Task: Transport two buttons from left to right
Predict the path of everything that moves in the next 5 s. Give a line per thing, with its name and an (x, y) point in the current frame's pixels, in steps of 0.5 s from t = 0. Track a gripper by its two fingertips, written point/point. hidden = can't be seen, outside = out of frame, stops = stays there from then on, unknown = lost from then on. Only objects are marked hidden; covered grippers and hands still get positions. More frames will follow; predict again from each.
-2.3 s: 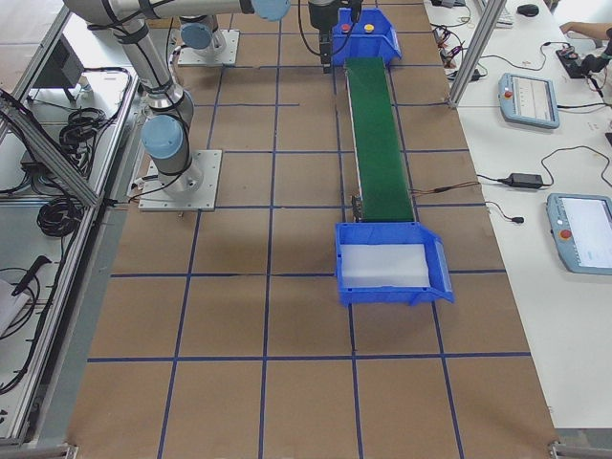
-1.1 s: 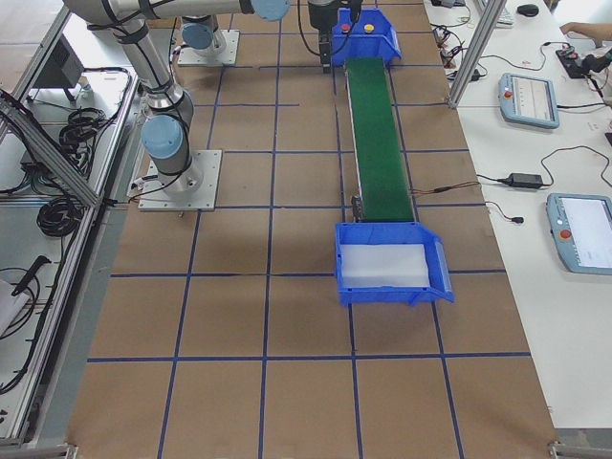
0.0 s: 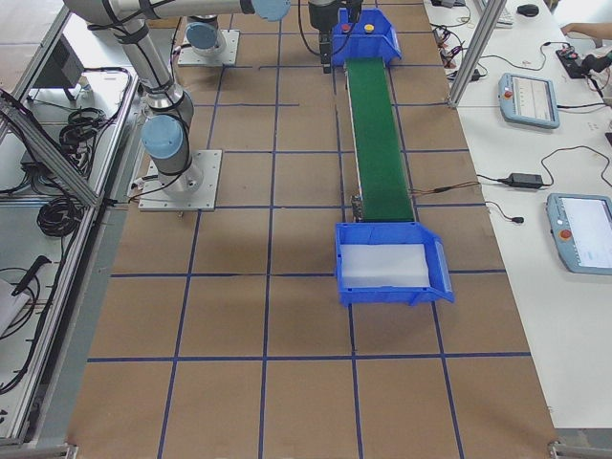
red push button: (345, 32) (345, 32) (345, 32) (345, 32) (345, 31) (345, 30) (347, 26) (350, 19) (355, 32) (359, 48) (362, 57)
robot's left gripper: (349, 12)/(351, 23) (347, 19)/(348, 31) (341, 25)/(343, 37) (341, 28)/(342, 39) (344, 26)/(346, 37) (345, 27)/(346, 37) (353, 20)/(354, 26) outside/(356, 5) (356, 13)/(359, 18) (361, 37)/(364, 41) (367, 52)/(370, 56)

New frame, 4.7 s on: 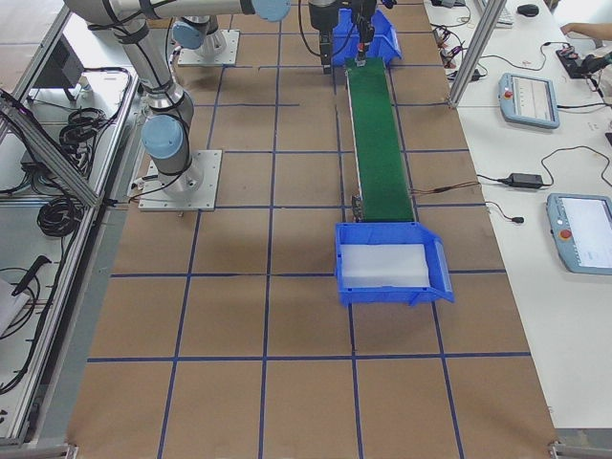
red push button: (361, 55) (363, 59) (365, 62) (367, 65) (368, 67) (368, 70) (369, 72) (369, 74) (370, 76) stops
robot's left gripper: (363, 47)/(366, 52) (369, 52)/(372, 56) (369, 54)/(372, 59) (369, 52)/(374, 58) (369, 43)/(376, 54) (377, 16)/(381, 28) (375, 6)/(379, 18) (373, 13)/(375, 24) (369, 20)/(371, 31) stops

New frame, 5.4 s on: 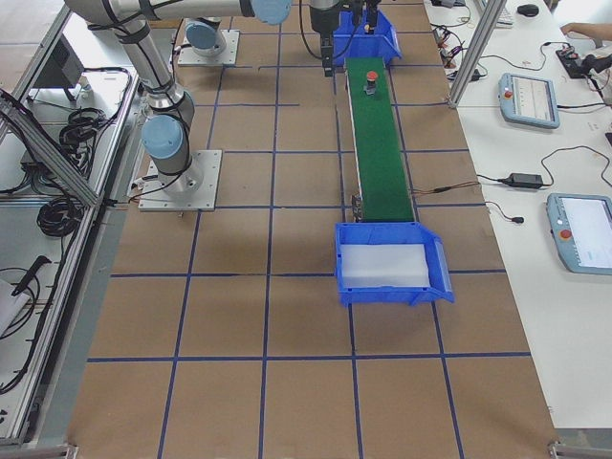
yellow push button: (368, 32) (368, 32) hidden hidden hidden (363, 36) (366, 58) (367, 63) (367, 67) stops
robot's left gripper: (368, 24)/(371, 35) (369, 26)/(371, 36) (372, 27)/(373, 32) (370, 9)/(371, 13) (364, 3)/(366, 8) (366, 37)/(369, 42) (369, 53)/(371, 58) (369, 52)/(373, 60) (372, 42)/(377, 55) (365, 13)/(367, 26) outside/(357, 7)
robot's right gripper: (329, 59)/(329, 77) (339, 65)/(341, 86) (368, 76)/(372, 97) (390, 110)/(395, 130) (380, 135)/(387, 156) (386, 148)/(397, 169) (382, 157)/(401, 175) (379, 163)/(404, 174) (375, 171)/(402, 176) (377, 175)/(405, 174) (378, 171)/(405, 169)

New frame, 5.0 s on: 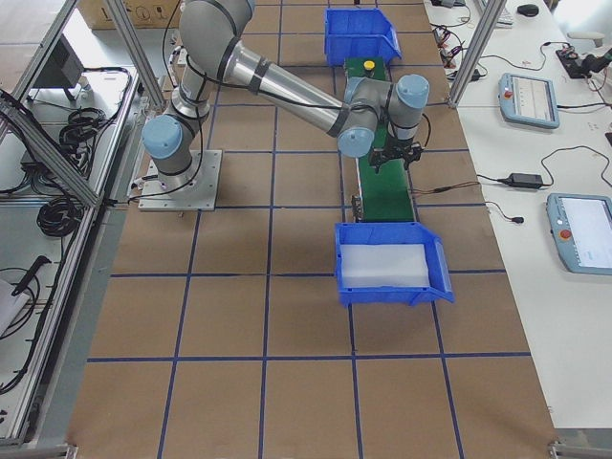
yellow push button: (368, 71) (369, 73) (369, 76) (369, 78) (370, 81) (370, 83) (371, 85) (371, 88) (372, 90) (372, 93) (373, 95)
robot's left gripper: outside/(357, 7) outside/(353, 8) outside/(341, 2) outside outside outside outside outside outside outside outside

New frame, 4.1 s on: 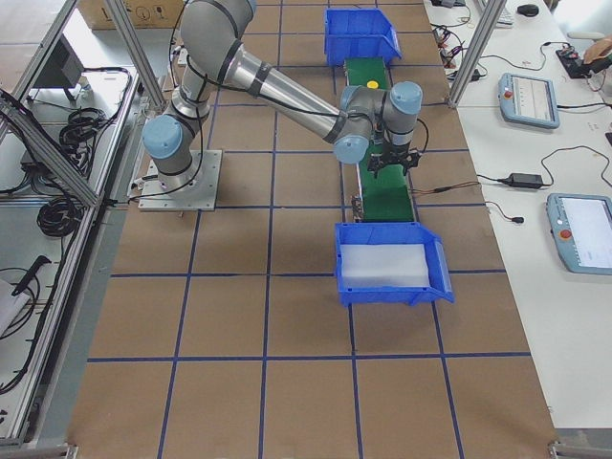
red push button: (378, 135) (378, 137) (379, 140) (379, 142) (380, 145) (380, 149) (380, 152) (381, 154) (381, 158) (382, 162) (382, 165)
robot's left gripper: outside outside outside outside/(343, 0) outside outside/(346, 0) outside outside/(332, 12) (337, 5)/(332, 16) (336, 4)/(331, 14) outside/(337, 5)

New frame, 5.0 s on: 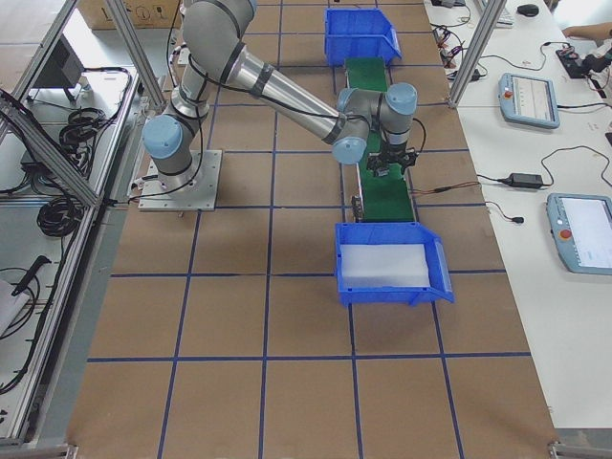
red push button: (382, 165) (383, 168) (385, 171) (389, 174) (400, 182) (403, 204) (394, 243) (387, 276) (382, 276) stops
yellow push button: hidden hidden hidden hidden hidden (378, 134) (378, 138) (378, 141) (379, 144) (379, 148) (379, 151)
robot's left gripper: outside/(337, 5) outside outside/(340, 2) (334, 9)/(332, 16) (332, 11)/(330, 18) (331, 13)/(329, 20) (328, 16)/(326, 23) (325, 19)/(324, 25) (322, 22)/(321, 28) (328, 15)/(327, 21) outside/(340, 3)
robot's right gripper: (375, 175)/(401, 173) (375, 175)/(401, 174) (376, 177)/(399, 175) (381, 180)/(394, 179) (396, 181)/(409, 180) (394, 216)/(409, 215) (385, 266)/(399, 264) (379, 280)/(393, 277) (373, 279)/(388, 277) (368, 276)/(397, 273) (381, 252)/(413, 246)

